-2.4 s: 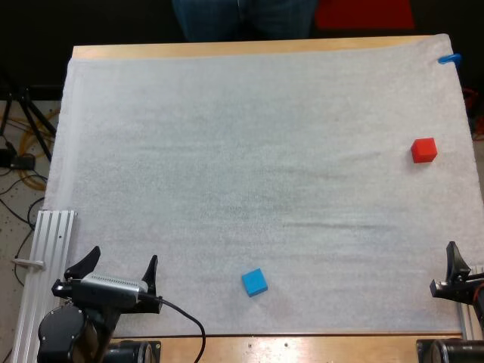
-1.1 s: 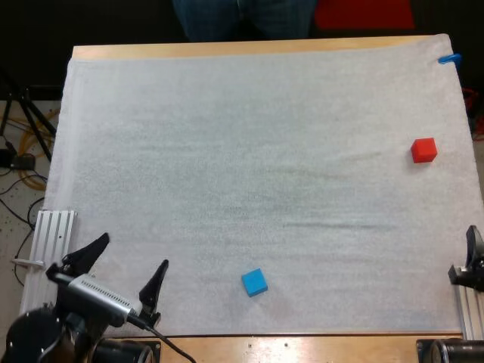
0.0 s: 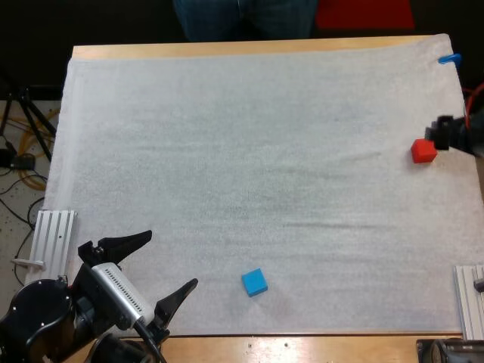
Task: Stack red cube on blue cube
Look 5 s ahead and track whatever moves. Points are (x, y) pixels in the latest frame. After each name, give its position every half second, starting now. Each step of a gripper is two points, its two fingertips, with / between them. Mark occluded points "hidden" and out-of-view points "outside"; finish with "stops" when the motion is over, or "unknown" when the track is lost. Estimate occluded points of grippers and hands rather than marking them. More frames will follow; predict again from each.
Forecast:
robot's left gripper: (151, 240)/(191, 282) (151, 241)/(191, 282) (152, 241)/(192, 283) (152, 241)/(192, 283) (152, 241)/(192, 283) (151, 260)/(189, 299) (144, 274)/(183, 309) (138, 279)/(179, 312) stops
robot's right gripper: (439, 129)/outside (421, 126)/(461, 112) (413, 153)/(448, 143) (422, 148)/(441, 143) (444, 116)/(468, 109) (352, 157)/(371, 143) (274, 240)/(285, 219) (245, 273)/(253, 252) (246, 282)/(255, 262) (247, 285)/(255, 266) (244, 292)/(257, 261)

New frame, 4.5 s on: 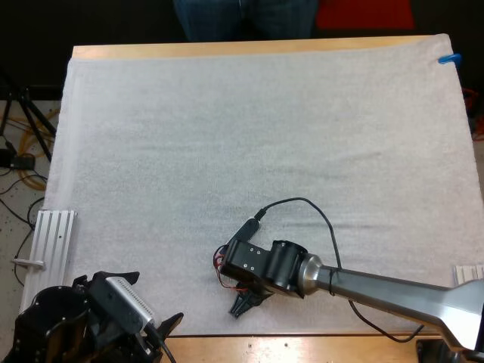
robot's left gripper: (138, 279)/(178, 312) (138, 279)/(178, 312) (140, 276)/(180, 310) (147, 228)/(192, 261) (131, 168)/(181, 182) (100, 164)/(152, 171) (110, 177)/(162, 195) (93, 257)/(150, 278) (107, 291)/(159, 309) (99, 252)/(153, 265) (111, 247)/(161, 259)
robot's right gripper: (247, 285)/(255, 266) (244, 292)/(257, 261) (240, 280)/(256, 245) (284, 205)/(310, 177) (378, 145)/(414, 130) outside (468, 181)/outside (467, 243)/outside (464, 258)/outside (464, 246)/outside (444, 251)/outside

